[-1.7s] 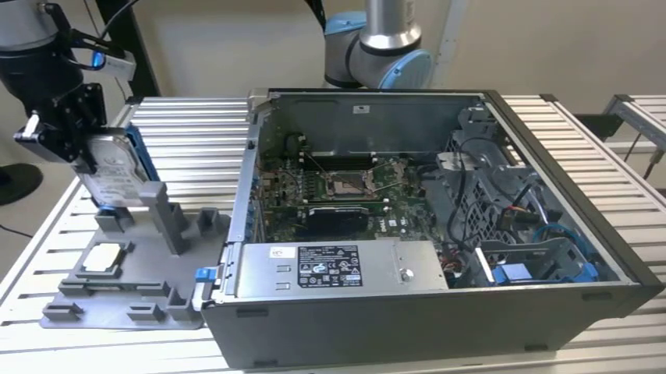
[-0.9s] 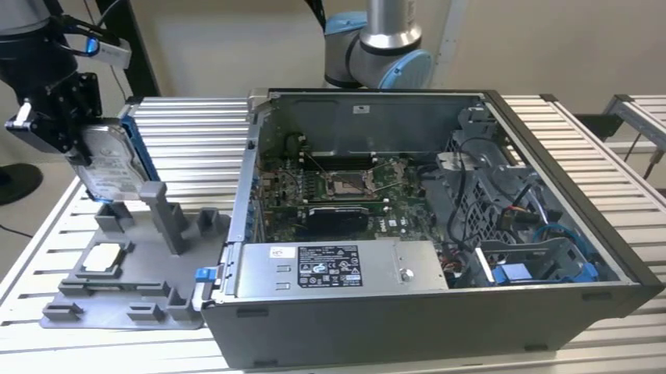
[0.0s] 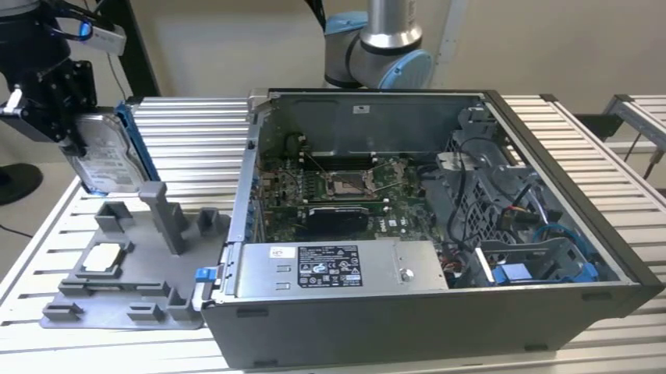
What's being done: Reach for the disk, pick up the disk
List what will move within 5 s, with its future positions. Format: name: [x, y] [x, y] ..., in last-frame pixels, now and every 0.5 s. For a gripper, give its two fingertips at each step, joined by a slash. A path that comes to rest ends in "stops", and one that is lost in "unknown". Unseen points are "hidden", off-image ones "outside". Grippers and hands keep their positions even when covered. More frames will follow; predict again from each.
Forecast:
hard disk in blue caddy: [108, 150] [106, 144] [104, 139] [101, 133] [98, 128] [95, 122] [92, 116] [90, 111] [87, 105] [85, 100] [82, 95]
black two-finger gripper: [76, 155]/[82, 145] [73, 150]/[79, 140] [69, 144]/[76, 135] [65, 138]/[72, 129] [61, 132]/[68, 123] [57, 125]/[64, 117] [53, 119]/[61, 111] [50, 114]/[57, 106] [47, 109]/[54, 101] [43, 104]/[50, 96] [40, 99]/[47, 90]

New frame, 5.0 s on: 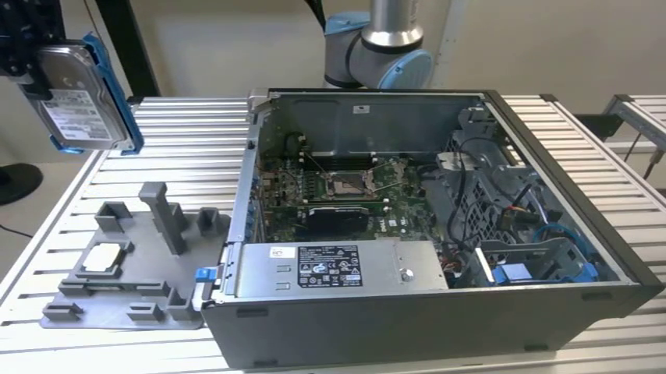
hard disk in blue caddy: [82, 95] [79, 88] [76, 82] [73, 76] [69, 69] [66, 63] [64, 61] [64, 60] [66, 60] [67, 60] [72, 60]
black two-finger gripper: [40, 99]/[47, 90] [36, 92]/[43, 84] [31, 86]/[39, 78] [27, 80]/[36, 72] [23, 74]/[32, 67] [20, 69]/[28, 61] [18, 67]/[27, 59] [18, 65]/[27, 58] [20, 65]/[29, 58] [22, 65]/[30, 58] [29, 65]/[37, 58]

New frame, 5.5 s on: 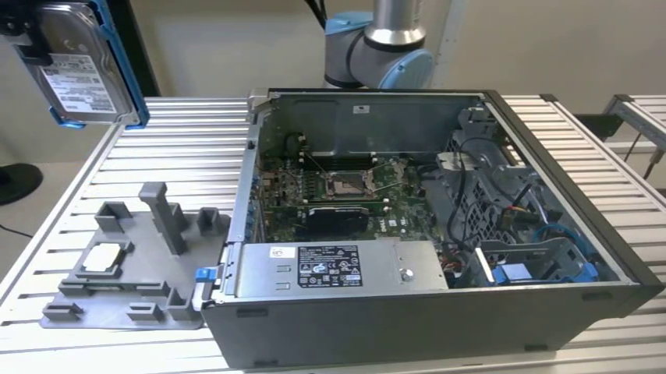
hard disk in blue caddy: [81, 60] [91, 60] [102, 60] [114, 60] [126, 60] [138, 60] [150, 60] [163, 60] [174, 60] [190, 60] [205, 60]
black two-finger gripper: [38, 65]/[47, 58] [50, 65]/[57, 58] [62, 65]/[70, 58] [76, 65]/[83, 58] [89, 65]/[96, 58] [103, 65]/[109, 58] [116, 65]/[122, 58] [130, 65]/[135, 58] [142, 64]/[147, 57] [160, 64]/[165, 57] [175, 64]/[179, 57]

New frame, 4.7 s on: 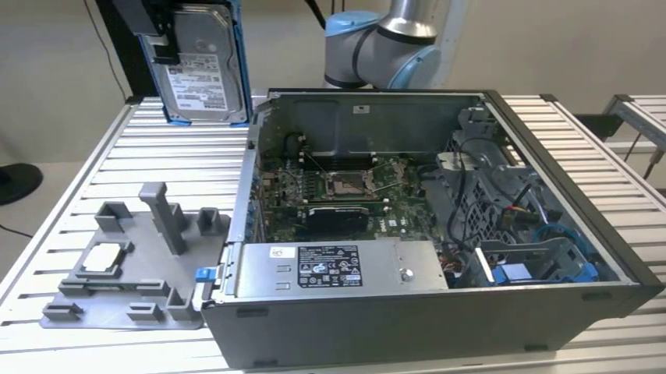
hard disk in blue caddy: [197, 60] [211, 60] [222, 60] [230, 60] [241, 60] [255, 60] [274, 59] [290, 59] [307, 59] [323, 59] [339, 59]
black two-finger gripper: [168, 64]/[172, 57] [180, 64]/[184, 57] [191, 64]/[195, 57] [201, 64]/[204, 57] [213, 64]/[216, 57] [228, 64]/[231, 57] [248, 63]/[250, 56] [265, 63]/[267, 56] [282, 63]/[283, 56] [299, 63]/[300, 56] [316, 63]/[316, 56]

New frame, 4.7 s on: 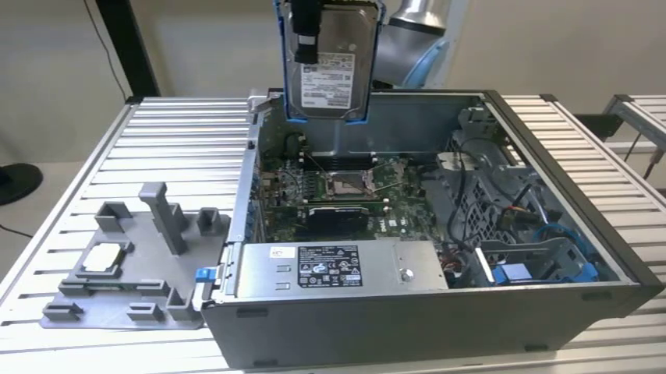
hard disk in blue caddy: [330, 59] [346, 59] [362, 59] [377, 58] [393, 58] [405, 58] [416, 58] [427, 58] stops
black two-finger gripper: [306, 63]/[307, 56] [322, 63]/[323, 56] [339, 63]/[339, 56] [355, 63]/[355, 56] [371, 63]/[370, 56] [383, 63]/[382, 56] [395, 63]/[393, 56] [407, 63]/[405, 56] stops

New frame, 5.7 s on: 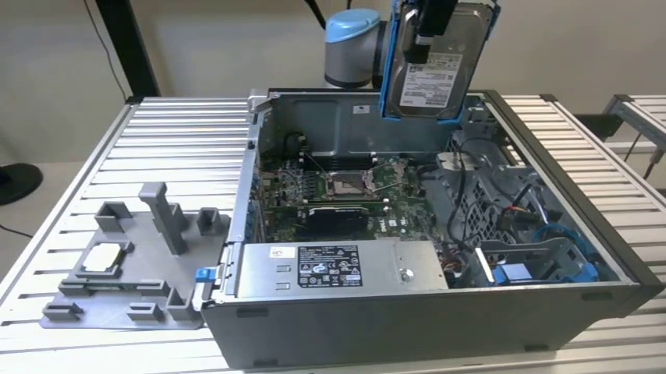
hard disk in blue caddy: [436, 58] [451, 58] [462, 58] [470, 59] [477, 59] [485, 59] [492, 59] [499, 60] [505, 60] [514, 61] [521, 62]
black two-finger gripper: [415, 63]/[413, 56] [430, 63]/[428, 56] [443, 63]/[440, 56] [451, 64]/[447, 56] [459, 64]/[455, 57] [467, 64]/[463, 57] [474, 64]/[470, 57] [481, 64]/[477, 57] [488, 64]/[484, 57] [496, 66]/[492, 59] [503, 68]/[498, 60]

